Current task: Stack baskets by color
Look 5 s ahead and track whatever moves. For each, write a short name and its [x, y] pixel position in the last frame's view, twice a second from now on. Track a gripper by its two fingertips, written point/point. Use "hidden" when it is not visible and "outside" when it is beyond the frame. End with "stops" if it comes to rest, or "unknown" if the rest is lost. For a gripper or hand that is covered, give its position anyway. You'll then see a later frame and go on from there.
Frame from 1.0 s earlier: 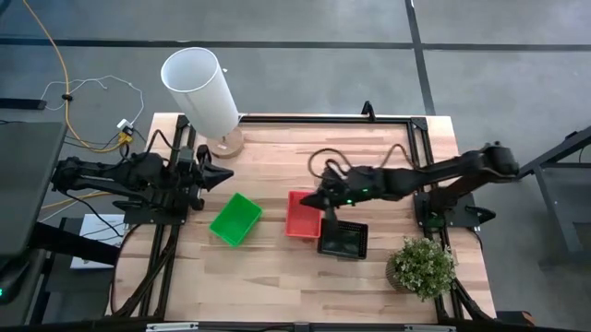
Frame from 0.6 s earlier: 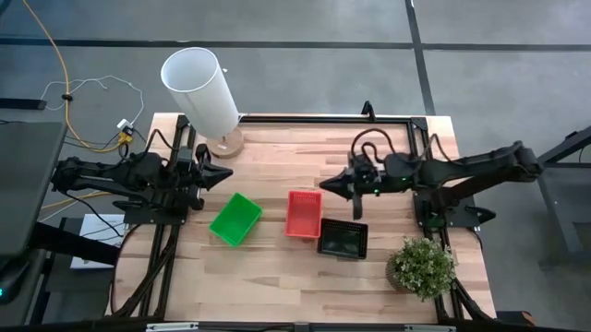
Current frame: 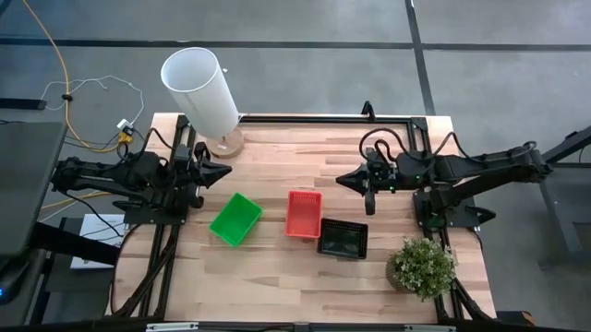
robot's left gripper: [232, 169]/[232, 169] [232, 168]/[232, 168] [223, 168]/[223, 168] [228, 180]/[228, 180] [231, 186]/[231, 186] [235, 193]/[235, 193] stops
robot's right gripper: [337, 181]/[337, 181] [349, 185]/[349, 185] [352, 179]/[352, 179] [352, 180]/[352, 180] [352, 184]/[352, 184] [352, 186]/[352, 186] [377, 189]/[377, 189] [375, 196]/[375, 196] stops

